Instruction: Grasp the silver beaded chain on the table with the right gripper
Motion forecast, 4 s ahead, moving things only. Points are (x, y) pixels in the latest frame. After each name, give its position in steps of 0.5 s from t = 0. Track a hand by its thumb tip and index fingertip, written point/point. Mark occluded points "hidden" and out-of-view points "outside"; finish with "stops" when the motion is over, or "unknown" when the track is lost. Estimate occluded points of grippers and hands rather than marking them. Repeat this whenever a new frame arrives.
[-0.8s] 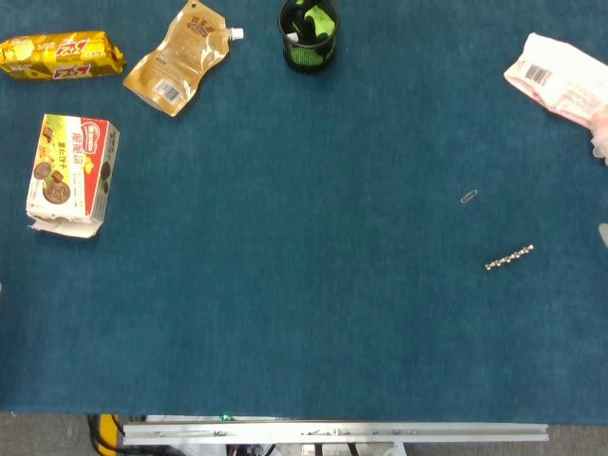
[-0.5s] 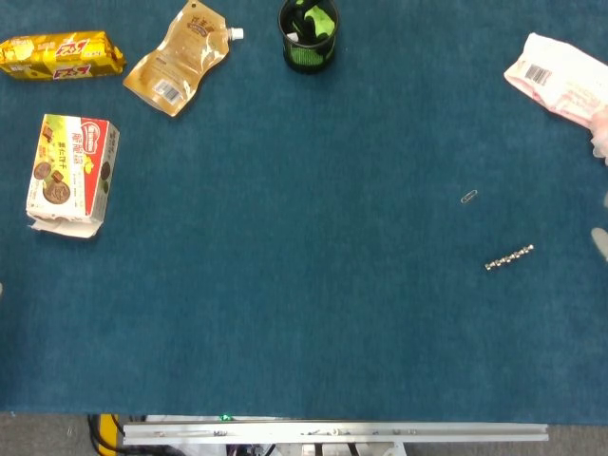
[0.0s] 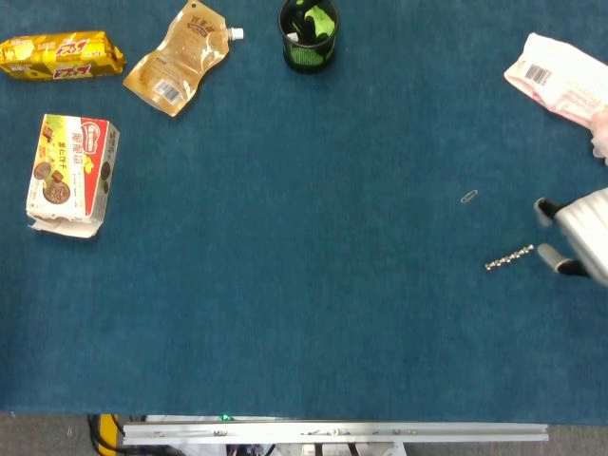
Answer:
silver beaded chain: (509, 257) (509, 257) (509, 257) (510, 258) (512, 261) (512, 261) (511, 261) (513, 253) (514, 245)
right silver robot hand: (541, 247)/(545, 223) (532, 264)/(531, 242) (526, 265)/(527, 245) (521, 265)/(524, 248) (523, 270)/(528, 252) (524, 267)/(530, 254) (523, 267)/(528, 255) (521, 263)/(528, 252) (520, 260)/(527, 250)

